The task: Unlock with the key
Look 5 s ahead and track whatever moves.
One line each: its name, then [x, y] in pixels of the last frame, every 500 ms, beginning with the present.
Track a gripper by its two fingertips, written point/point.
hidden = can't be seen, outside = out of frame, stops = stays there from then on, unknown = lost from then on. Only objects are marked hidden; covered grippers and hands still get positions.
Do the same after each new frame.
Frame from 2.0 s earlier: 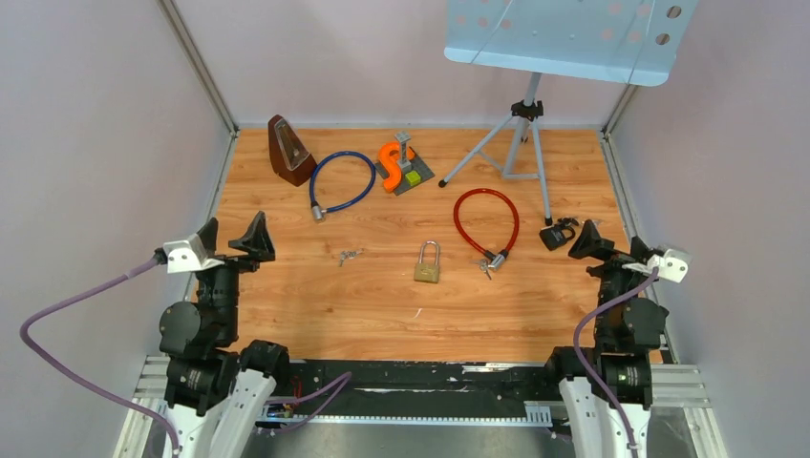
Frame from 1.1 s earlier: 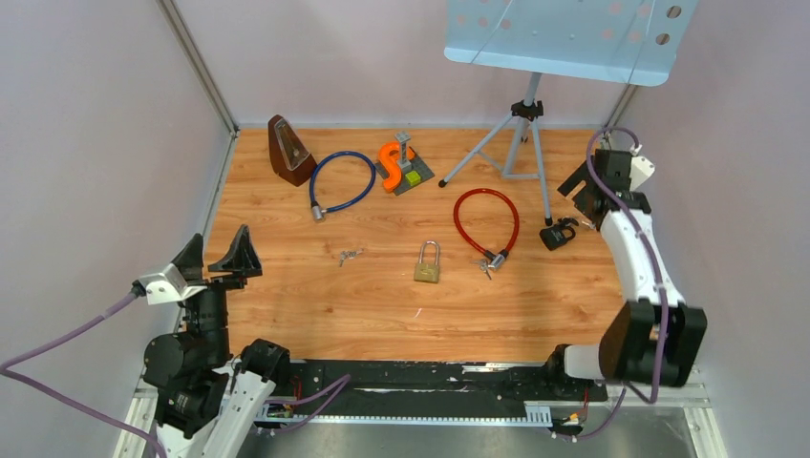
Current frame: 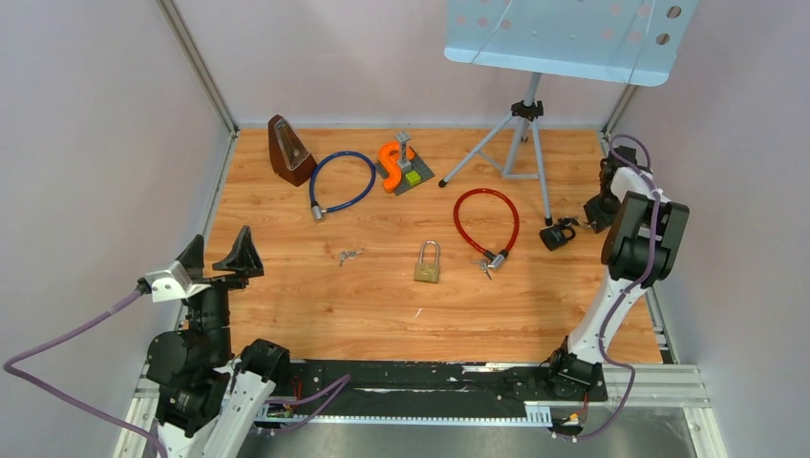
small silver keys: [587, 225] [588, 234] [538, 235] [528, 234] [525, 234] [525, 245] [525, 266] [523, 266] [523, 264] [496, 286] [453, 294]
robot's left gripper: [201, 233]/[245, 224] [201, 233]/[245, 224] [206, 231]/[251, 224] [227, 221]/[271, 219] [228, 221]/[272, 219] [228, 221]/[272, 219] [231, 220]/[275, 218] [231, 219]/[276, 219] [230, 220]/[275, 219] [243, 215]/[286, 217] [301, 212]/[335, 218]
robot's right gripper: [593, 223]/[598, 231] [593, 233]/[596, 236] [563, 227]/[564, 228] [529, 226]/[543, 234] [521, 222]/[531, 227] [516, 235]/[522, 238] [512, 255]/[518, 259] [521, 253]/[530, 258] [513, 255]/[523, 259] [494, 279]/[495, 280] [450, 285]/[451, 285]

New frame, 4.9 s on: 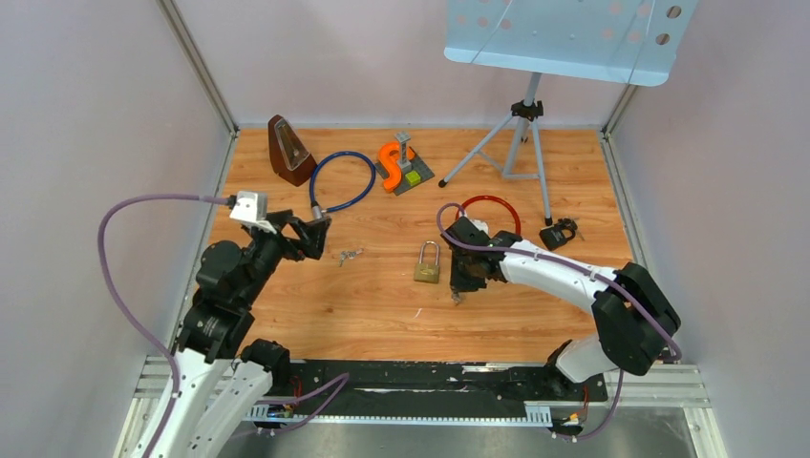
red cable lock: [487, 234] [487, 234] [487, 234] [487, 234] [482, 234] [468, 233] [446, 230] [416, 224] [409, 225] stops
small silver keys: [456, 296] [433, 281] [417, 289] [415, 295] stops
small silver keys: hidden [477, 273] [477, 273] [477, 273] [475, 273] [470, 271] [460, 270] [449, 270] stops
robot's left gripper: [294, 210]/[329, 216] [362, 244]/[385, 247] [387, 244]/[405, 248] [377, 248]/[399, 250] [367, 251]/[393, 253] [361, 253]/[388, 255] [359, 253]/[387, 256] [357, 253]/[385, 256] [356, 254]/[384, 257] [335, 248]/[366, 245] [311, 253]/[342, 245]
robot's right gripper: [455, 288]/[456, 288] [432, 270]/[433, 270] [422, 245]/[422, 246] [428, 249]/[441, 253] [479, 245]/[501, 259] [491, 258]/[499, 263] [454, 250]/[459, 251] [439, 232]/[444, 232] [432, 233]/[453, 228] [403, 262]/[419, 255] [404, 288]/[413, 284]

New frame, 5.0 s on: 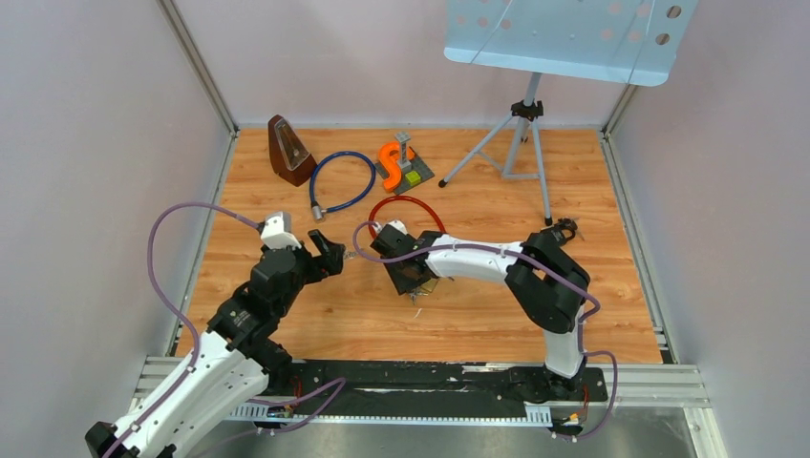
small silver keys: [415, 295] [439, 315] [439, 315] [439, 315] hidden hidden [446, 292] [458, 306] stops
robot's left gripper: [311, 253]/[342, 245] [320, 256]/[352, 249] [327, 257]/[358, 253] [330, 257]/[361, 254] [342, 256]/[372, 254] [358, 255]/[385, 254] stops
robot's right gripper: [404, 289]/[413, 284] [431, 314]/[444, 307] [428, 316]/[443, 306] [435, 315]/[438, 313] [431, 295]/[434, 293] [426, 276]/[428, 275] [429, 273]/[431, 272] [456, 305]/[458, 304] [442, 296]/[460, 292] [451, 302]/[463, 300] [452, 302]/[457, 301]

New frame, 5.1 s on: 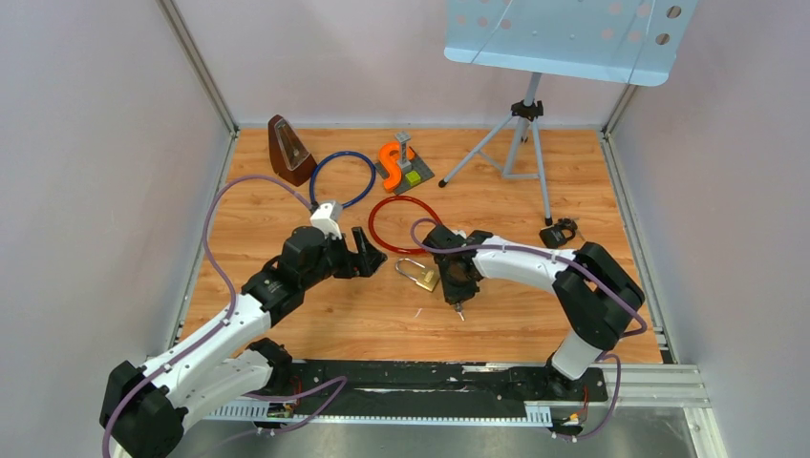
small silver keys: [458, 310] [454, 299] hidden hidden hidden hidden hidden [425, 218] [429, 201] [436, 207] [439, 210]
robot's left gripper: [357, 255]/[385, 256] [378, 255]/[403, 254] [400, 255]/[420, 251] [415, 261]/[428, 256] [427, 266]/[435, 262] [434, 263]/[434, 263] [434, 248]/[434, 248] [420, 196]/[420, 196] [424, 182]/[424, 182] [434, 190]/[434, 190] [435, 192]/[435, 192]
robot's right gripper: [452, 301]/[457, 300] [447, 290]/[452, 289] [435, 284]/[440, 282] [431, 281]/[435, 279] [428, 281]/[433, 279] [429, 277]/[433, 276] [426, 253]/[445, 245] [442, 226]/[458, 213] [445, 212]/[450, 203] stops

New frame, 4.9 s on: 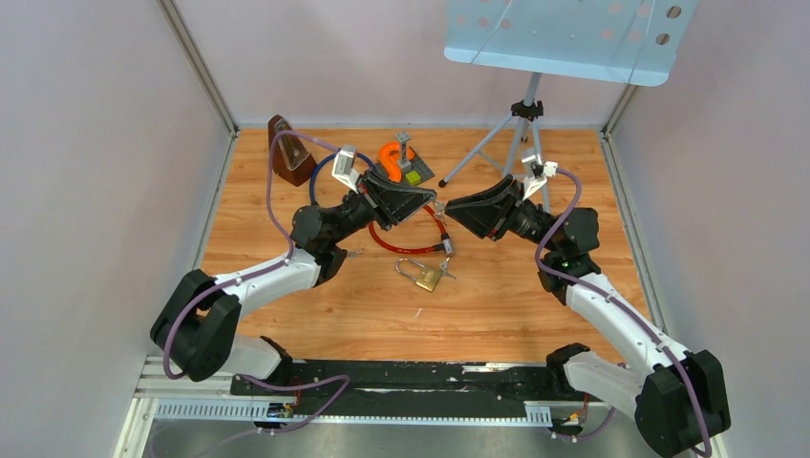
red cable lock: [409, 225] [409, 225] [409, 225] [409, 225] [409, 225] [409, 225] [409, 225] [409, 225] [400, 226] [380, 224] [396, 221]
small silver keys: [439, 210] [439, 212] [439, 214] [440, 212] [456, 209] [476, 218] [483, 224] [486, 225] [483, 231] [462, 243] [443, 250]
robot's left gripper: [435, 192]/[435, 192] [436, 194]/[436, 194] [437, 194]/[437, 194] [437, 194]/[437, 194] [420, 175]/[440, 181] [402, 218]/[430, 210] [421, 232]/[447, 227] [430, 238]/[452, 239] [434, 241]/[436, 241] [415, 227]/[415, 227] [429, 220]/[429, 220]
robot's right gripper: [447, 207]/[448, 202] [445, 206]/[446, 202] [443, 206]/[443, 204] [442, 207]/[442, 206] [459, 204]/[459, 204] [477, 214]/[478, 214] [486, 220]/[486, 220] [488, 224]/[488, 224] [486, 228]/[486, 227] [463, 242]/[463, 241] [444, 249]/[445, 249]

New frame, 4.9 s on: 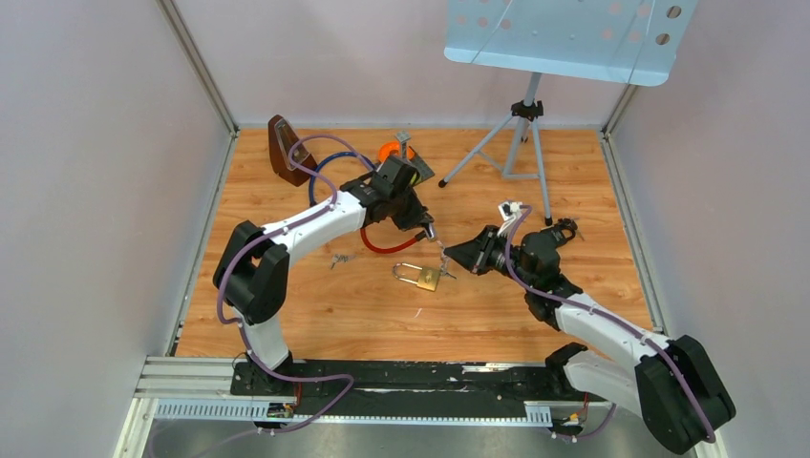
red cable lock: [396, 221] [399, 221] [400, 221] [402, 221] [403, 221] [404, 221] [405, 219] [407, 211] [409, 203] stops
robot's left gripper: [429, 220]/[429, 220] [432, 220]/[432, 220] [433, 217]/[433, 217] [434, 218]/[434, 218] [436, 217]/[436, 217] [434, 213]/[434, 213] [434, 212]/[434, 212] [433, 207]/[433, 207] [433, 201]/[433, 201] [428, 201]/[430, 199] [425, 205]/[427, 204]
robot's right gripper: [445, 249]/[445, 249] [445, 247]/[445, 247] [444, 246]/[444, 246] [447, 246]/[447, 246] [448, 244]/[448, 244] [447, 239]/[447, 239] [446, 232]/[446, 232] [445, 227]/[446, 227] [443, 226]/[443, 226] stops

